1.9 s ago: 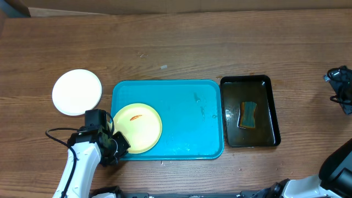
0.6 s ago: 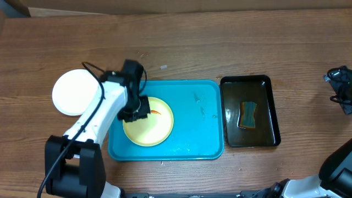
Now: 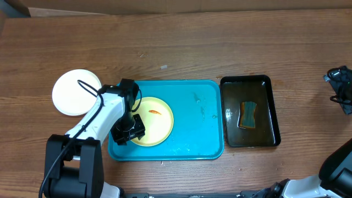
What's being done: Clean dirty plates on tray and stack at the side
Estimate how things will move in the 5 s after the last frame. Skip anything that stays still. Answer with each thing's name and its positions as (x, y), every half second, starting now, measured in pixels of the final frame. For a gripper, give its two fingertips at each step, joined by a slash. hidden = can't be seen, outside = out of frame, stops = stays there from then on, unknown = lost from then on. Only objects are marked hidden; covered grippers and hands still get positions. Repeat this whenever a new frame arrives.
yellow plate: (148, 122) (151, 119) (181, 109) (185, 110) (182, 110) (179, 110) stops
robot's left gripper: (126, 144)/(138, 139) (132, 139)/(135, 137) (157, 115)/(157, 115) (157, 115)/(163, 113) (154, 112)/(156, 112) (152, 111)/(155, 110) stops
robot's right gripper: (332, 78)/(346, 102) (332, 78)/(346, 102) (332, 78)/(346, 102) (332, 78)/(346, 102) (332, 78)/(346, 102) (332, 78)/(346, 102) (335, 73)/(350, 97) (308, 89)/(316, 102) (243, 101)/(261, 106) (247, 123)/(249, 124) (244, 113)/(258, 115)

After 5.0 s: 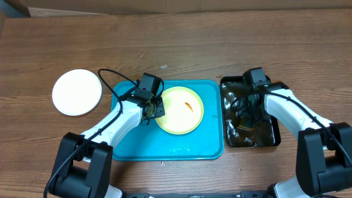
green and yellow sponge: (247, 117) (250, 115) (250, 114) (250, 113) (250, 113) (250, 113) (249, 113) (248, 111) (247, 108) (246, 105) (247, 99)
robot's right gripper: (244, 113)/(258, 115) (247, 100)/(253, 102) (244, 94)/(261, 99) (244, 108)/(256, 111) (242, 105)/(258, 108) (242, 109)/(259, 112) (242, 113)/(252, 114) (243, 114)/(251, 115) (246, 114)/(247, 114) (249, 104)/(249, 104) (253, 108)/(253, 108)

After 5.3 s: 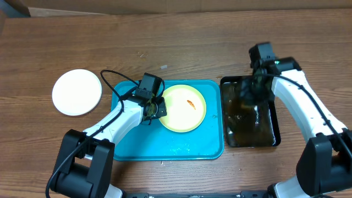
green and yellow sponge: (247, 95) (224, 101) (200, 107) (186, 110) (202, 94) (241, 101) (221, 96) (183, 97) (176, 102) (173, 108) (180, 102)
robot's right gripper: (248, 95)/(248, 95) (202, 95)/(202, 95) (197, 104)/(197, 104) (185, 108)/(185, 108) (196, 93)/(196, 93) (247, 99)/(247, 99) (221, 96)/(221, 96) (182, 97)/(182, 97) (173, 103)/(173, 103) (169, 110)/(169, 110) (184, 101)/(184, 101)

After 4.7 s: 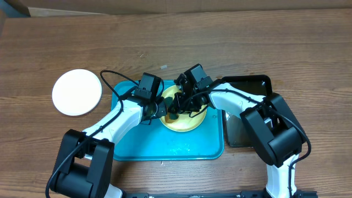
yellow plate: (183, 108) (183, 108) (183, 108) (183, 108) (183, 108) (183, 108) (183, 93) (183, 75) (219, 70) (246, 68) (253, 72)
green and yellow sponge: (171, 110) (186, 96) (218, 95) (252, 102) (251, 107) (251, 106) (251, 106) (251, 106) (251, 106) hidden hidden
robot's left gripper: (158, 111)/(158, 111) (158, 111)/(158, 111) (158, 111)/(158, 111) (158, 111)/(158, 111) (156, 111)/(161, 110) (155, 112)/(161, 110) (159, 111)/(159, 111) (155, 79)/(155, 79) (195, 67)/(195, 67) (226, 69)/(226, 69) (245, 62)/(245, 62)
robot's right gripper: (171, 111)/(171, 111) (187, 96)/(187, 96) (227, 97)/(227, 97) (253, 100)/(253, 100) (246, 106)/(260, 109) (283, 80)/(307, 95) (289, 80)/(312, 96) stops

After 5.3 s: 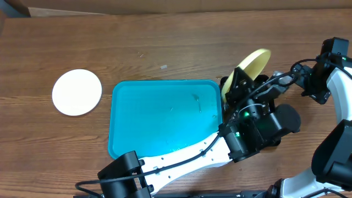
yellow plate: (246, 76) (235, 93) (178, 93) (121, 93) (75, 93) stops
robot's left gripper: (236, 69)/(236, 69) (211, 82)/(211, 82) (121, 74)/(122, 74) (50, 98)/(50, 98) (47, 114)/(58, 90) (95, 83)/(112, 67) (136, 79)/(156, 70) (139, 80)/(160, 71) stops
robot's right gripper: (289, 80)/(312, 96) (289, 80)/(312, 96) (289, 80)/(312, 96) (289, 80)/(312, 96) (289, 80)/(312, 96) (289, 80)/(312, 96) (289, 80)/(312, 96) (289, 80)/(312, 96) (289, 80)/(312, 96) (279, 73)/(304, 86) (252, 67)/(280, 75)

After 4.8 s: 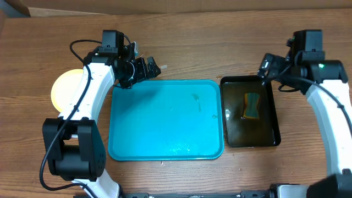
robot's right gripper: (260, 67)/(288, 77) (251, 67)/(279, 75) (252, 67)/(280, 74) (255, 64)/(284, 73) (279, 57)/(314, 63) (302, 88)/(351, 80) (272, 108)/(311, 100) (254, 112)/(285, 107) (253, 114)/(282, 109) stops

